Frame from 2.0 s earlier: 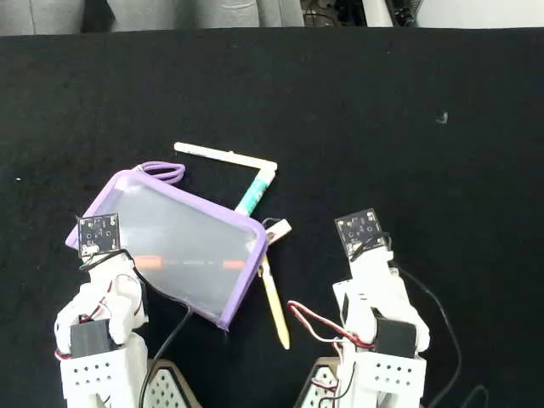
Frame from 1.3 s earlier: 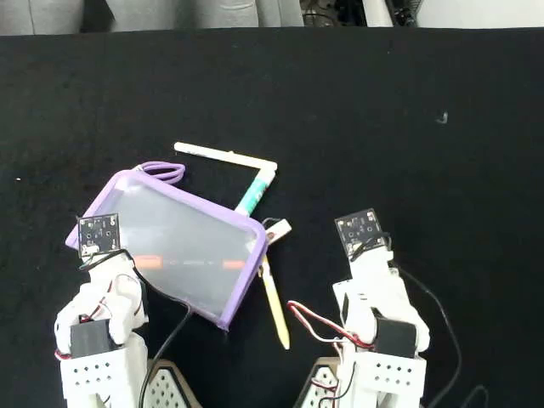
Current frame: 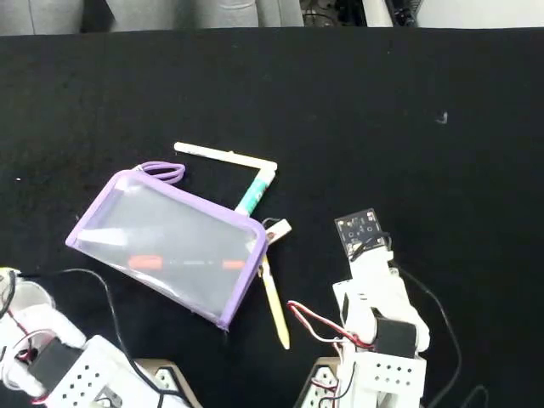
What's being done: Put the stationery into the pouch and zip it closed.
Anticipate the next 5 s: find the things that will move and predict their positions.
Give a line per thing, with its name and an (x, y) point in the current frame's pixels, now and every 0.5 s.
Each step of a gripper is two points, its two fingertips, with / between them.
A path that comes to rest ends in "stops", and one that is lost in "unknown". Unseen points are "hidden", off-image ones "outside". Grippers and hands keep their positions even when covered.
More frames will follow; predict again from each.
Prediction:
purple mesh zipper pouch: (170, 245) (170, 245) (170, 245) (171, 245) (173, 245) (204, 265) (238, 293) (238, 293) (238, 293) (238, 293) (235, 285)
left gripper: (2, 271)/(8, 269) (20, 229)/(27, 226) (0, 223)/(31, 223) (20, 219)/(58, 208) (41, 215)/(86, 194) (79, 209)/(126, 197) (102, 204)/(140, 209) (128, 170)/(167, 172) (167, 174)/(210, 180) (175, 168)/(213, 181) (181, 152)/(191, 155)

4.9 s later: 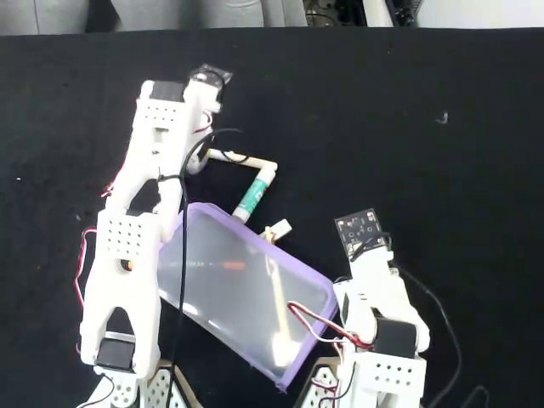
purple mesh zipper pouch: (238, 293) (224, 249) (209, 206) (230, 196) (250, 186) (253, 182) (208, 194) (229, 178) (153, 161) (173, 166) (212, 196)
left gripper: (179, 168)/(189, 173) (186, 85)/(199, 86) (192, 2)/(210, 0) (198, 1)/(219, 0) (204, 0)/(228, 0) (212, 0)/(239, 0) (228, 3)/(252, 5) (206, 14)/(226, 20) (129, 0)/(149, 1) (157, 9)/(178, 13) (177, 45)/(207, 51)
right gripper: (360, 265)/(369, 263) (360, 265)/(369, 263) (360, 265)/(369, 263) (369, 227)/(379, 225) (377, 188)/(390, 186) (354, 179)/(367, 171) (231, 267)/(243, 237) (225, 273)/(243, 230) (234, 261)/(268, 204) (257, 217)/(301, 177) (329, 188)/(392, 165)

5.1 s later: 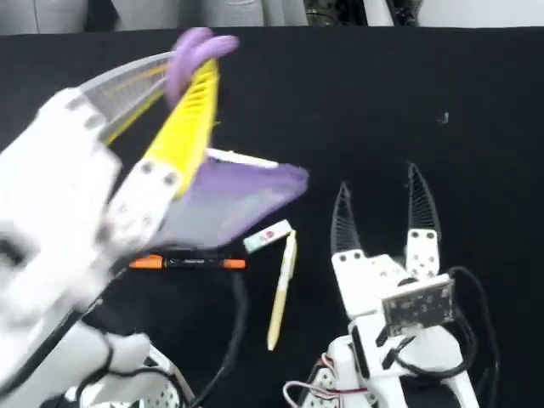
purple mesh zipper pouch: (219, 202) (217, 265) (217, 238) (223, 236) (230, 231) (240, 217) (241, 240) (232, 236) (230, 236) (284, 267) (311, 257)
left gripper: (181, 53)/(213, 59) (140, 75)/(175, 78) (150, 66)/(185, 71) (224, 39)/(252, 46) (278, 16)/(301, 24) (250, 12)/(278, 18) (220, 2)/(252, 6) (221, 29)/(249, 35) (255, 60)/(281, 71) (359, 90)/(389, 105) (422, 74)/(448, 91)
right gripper: (343, 182)/(411, 162) (314, 198)/(378, 165) (269, 284)/(303, 224) (255, 312)/(279, 246) (246, 322)/(265, 256) (259, 265)/(291, 212) (262, 244)/(304, 191) (270, 246)/(314, 196) (278, 235)/(327, 194) (298, 249)/(379, 202) (327, 229)/(422, 206)

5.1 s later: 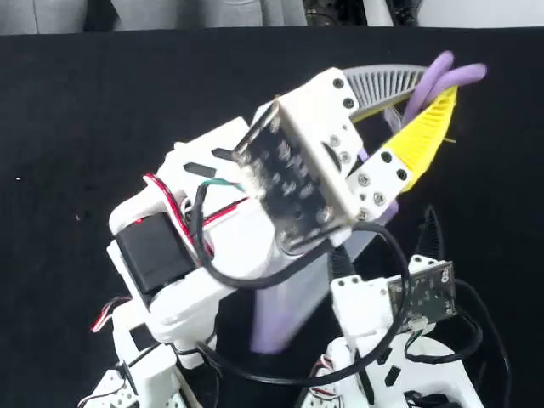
purple mesh zipper pouch: (314, 253) (325, 240) (336, 227) (345, 220) (344, 235) (342, 250) (336, 254) (331, 243) (338, 235) (200, 182) (95, 194)
yellow pen: (284, 290) (291, 292) (297, 293) (303, 295) stops
left gripper: (432, 69)/(456, 86) (375, 44)/(401, 55) (319, 20)/(345, 25) (264, 0)/(294, 1) (215, 0)/(265, 9) (166, 0)/(235, 16) (133, 9)/(227, 34) (127, 15)/(213, 36) (123, 0)/(155, 0) (78, 0)/(103, 0) (0, 0)/(0, 0)
right gripper: (333, 223)/(430, 206) (332, 215)/(403, 205) (331, 208)/(377, 204) (330, 207)/(355, 207) (331, 229)/(351, 225) (331, 252)/(347, 242) (327, 260)/(342, 247) (322, 251)/(344, 232) (323, 245)/(355, 216) (323, 246)/(417, 198) (319, 243)/(399, 199)

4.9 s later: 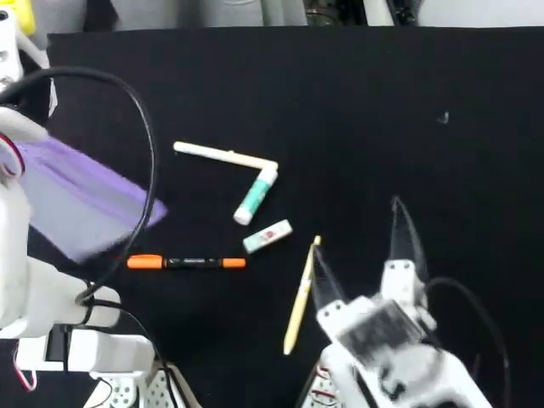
purple mesh zipper pouch: (81, 197) (153, 181) (72, 179) (118, 191) (91, 159) (88, 155) (88, 167) (89, 174) (89, 176) (92, 177) (99, 177)
yellow pen: (303, 295) (303, 295) (303, 295) (303, 295) (303, 295) (303, 295) (303, 295) (304, 277) (309, 232) (285, 187) (216, 142)
orange and black marker: (186, 263) (186, 263) (191, 263) (209, 263) stops
right gripper: (314, 243)/(395, 196) (338, 242)/(414, 209) (324, 233)/(382, 208) (309, 232)/(360, 209) (305, 233)/(354, 213) (302, 253)/(336, 238) (304, 260)/(325, 252) (304, 243)/(314, 240) (300, 199)/(311, 195) (272, 160)/(286, 152) (208, 127)/(229, 111)

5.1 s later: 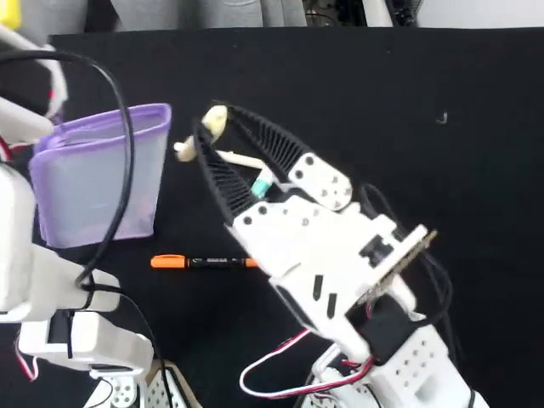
purple mesh zipper pouch: (100, 177) (117, 180) (118, 179) (118, 179) (119, 180) (119, 180) (120, 180) (150, 178) (124, 163) (92, 178) (92, 178)
yellow pen: (202, 133) (193, 137) (174, 138) (168, 143) (167, 149) (207, 131) (181, 127) (178, 196) (160, 197) (145, 196) (144, 195)
left gripper: (0, 0)/(0, 0) (32, 0)/(57, 0) (38, 0)/(68, 0) (40, 0)/(70, 0) (42, 0)/(71, 0) (41, 0)/(71, 0) (41, 0)/(71, 0) (43, 0)/(73, 0) (0, 0)/(0, 0) outside outside
right gripper: (196, 121)/(218, 103) (191, 128)/(211, 111) (167, 139)/(183, 118) (157, 142)/(173, 124) (152, 143)/(168, 128) (204, 127)/(221, 113) (178, 110)/(194, 98) (175, 117)/(235, 71) (266, 130)/(340, 92) (202, 265)/(230, 209) (200, 285)/(208, 231)

